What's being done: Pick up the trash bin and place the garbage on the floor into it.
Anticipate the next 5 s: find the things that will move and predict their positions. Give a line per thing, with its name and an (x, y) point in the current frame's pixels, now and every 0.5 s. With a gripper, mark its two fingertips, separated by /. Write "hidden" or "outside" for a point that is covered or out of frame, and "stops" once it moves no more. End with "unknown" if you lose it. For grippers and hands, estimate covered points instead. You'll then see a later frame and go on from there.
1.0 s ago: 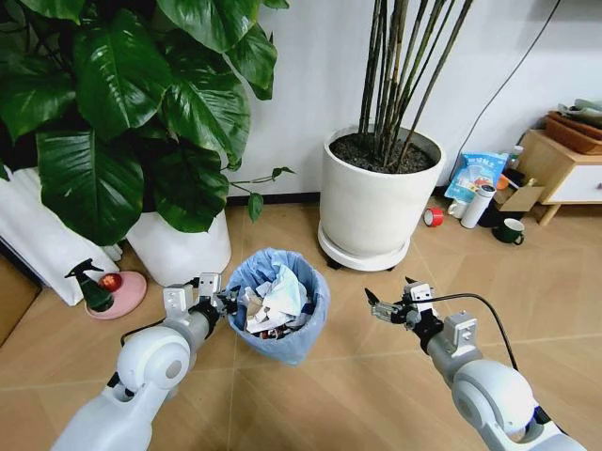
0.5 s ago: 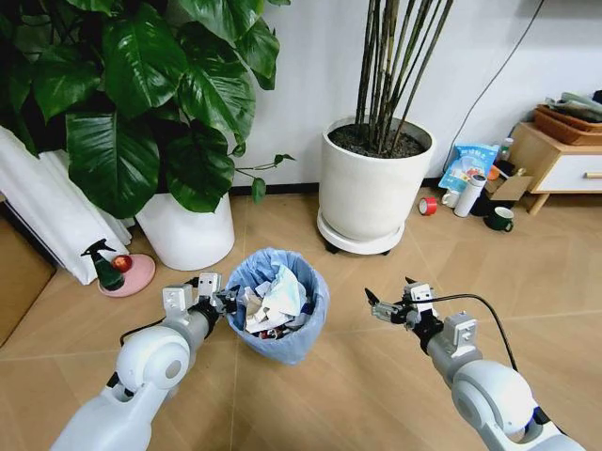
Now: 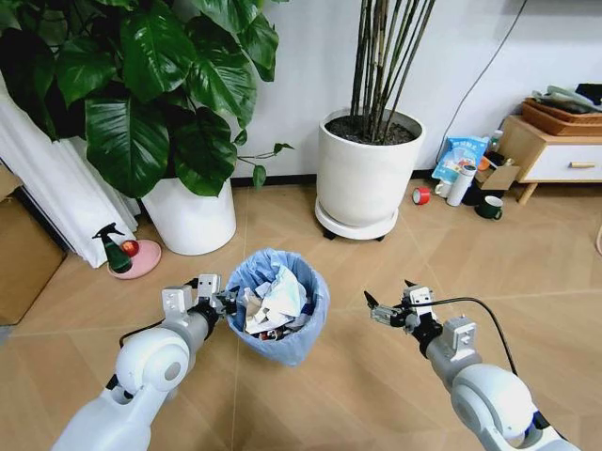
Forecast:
trash bin with blue liner: (278, 307) (278, 307) (277, 307) (276, 306) (277, 307) (277, 308) (277, 308) (278, 308) (275, 308) (251, 308) (222, 315)
robot's left gripper: (238, 289)/(238, 289) (237, 290)/(237, 290) (236, 290)/(236, 290) (235, 289)/(235, 289) (236, 289)/(236, 289) (236, 290)/(236, 290) (237, 292)/(237, 292) (237, 292)/(237, 292) (237, 291)/(237, 291) (215, 294)/(215, 294) (182, 305)/(182, 305)
robot's right gripper: (402, 282)/(368, 293) (405, 286)/(370, 296) (411, 284)/(376, 294) (415, 282)/(379, 290) (415, 284)/(380, 292) (415, 284)/(380, 293) (413, 285)/(378, 294) (410, 285)/(375, 295) (413, 286)/(378, 295) (417, 284)/(381, 293) (419, 284)/(384, 292)

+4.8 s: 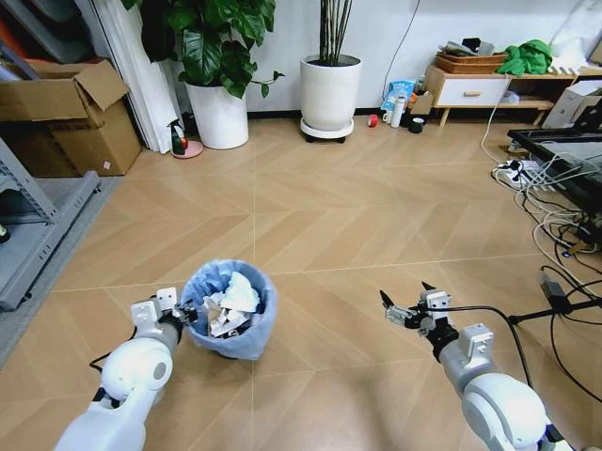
trash bin with blue liner: (229, 310) (213, 321) stops
robot's left gripper: (193, 301)/(193, 301) (176, 316)/(176, 316) (174, 318)/(174, 318) (171, 319)/(176, 317) (161, 314)/(185, 306) (149, 283)/(185, 274) (135, 284)/(181, 280) stops
robot's right gripper: (419, 284)/(383, 292) (421, 283)/(385, 291) (417, 283)/(382, 291) (418, 283)/(382, 291) (418, 283)/(382, 291) (430, 275)/(393, 281) (444, 272)/(404, 277) (483, 262)/(433, 265) (489, 258)/(438, 261) (488, 259)/(437, 262) unknown

